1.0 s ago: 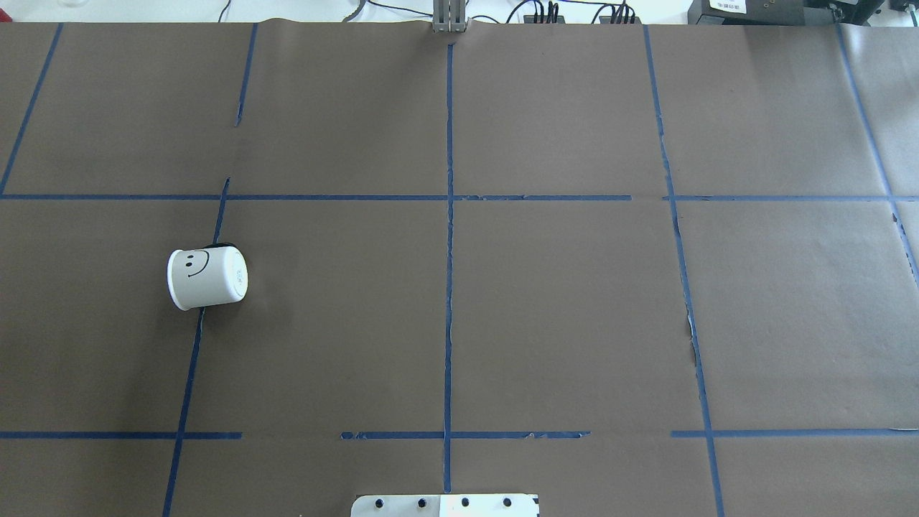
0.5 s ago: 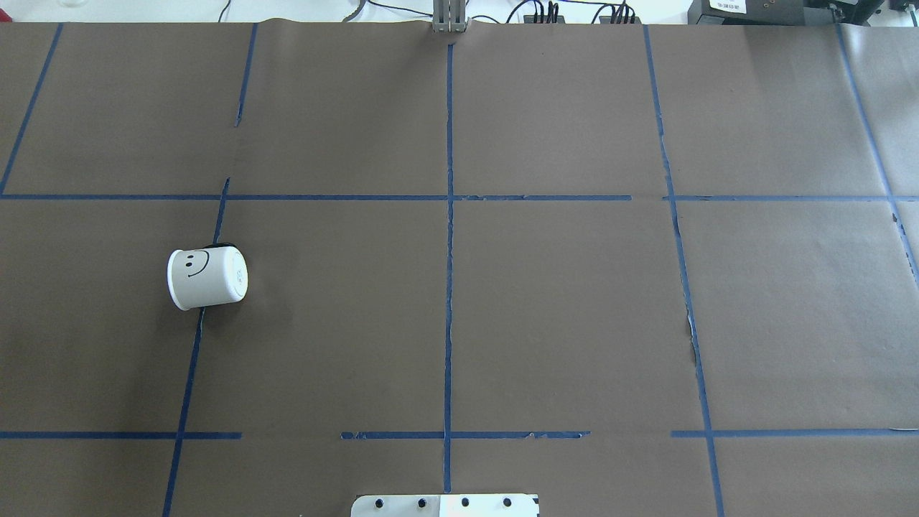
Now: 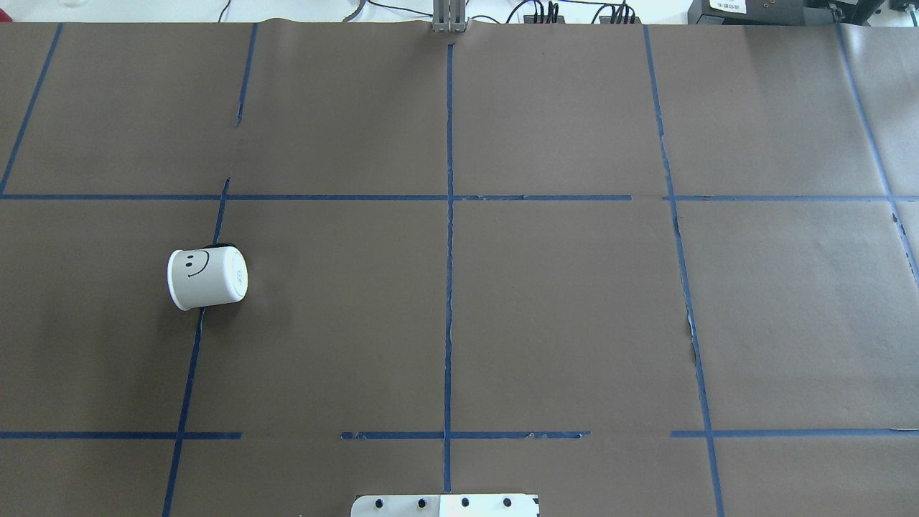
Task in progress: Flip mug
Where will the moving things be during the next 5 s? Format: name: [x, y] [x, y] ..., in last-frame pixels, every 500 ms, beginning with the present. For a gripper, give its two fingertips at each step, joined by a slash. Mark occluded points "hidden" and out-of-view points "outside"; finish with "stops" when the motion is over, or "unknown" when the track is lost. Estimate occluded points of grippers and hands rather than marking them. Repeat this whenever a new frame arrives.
white smiley mug: [207, 277] [207, 277] [207, 277] [207, 277] [207, 277] [207, 277] [221, 272] [250, 256] [284, 244] [328, 247] [367, 242]
robot's left gripper: outside outside [39, 206]/[83, 204] [132, 256]/[161, 245] [156, 271]/[170, 258] [190, 273]/[197, 259] [223, 261]/[223, 258] [257, 236]/[257, 235] [301, 227]/[301, 225] [351, 227]/[353, 225] [390, 220]/[392, 218]

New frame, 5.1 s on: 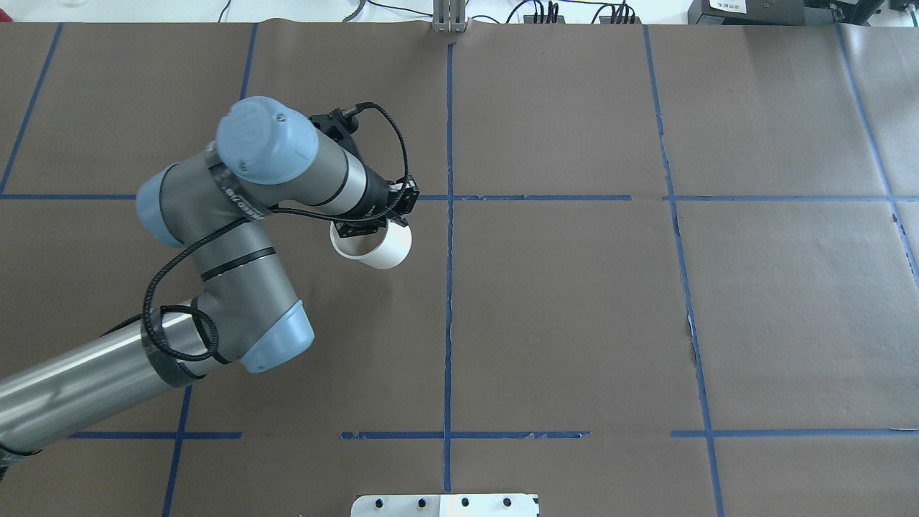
white smiley mug: [372, 241] [423, 280] [445, 284] stops
robot's left gripper: [397, 224]/[400, 222] [452, 271]/[455, 270] [460, 274]/[465, 272] [432, 256]/[475, 239] [307, 197]/[367, 188] [65, 135]/[123, 154] outside outside outside stops

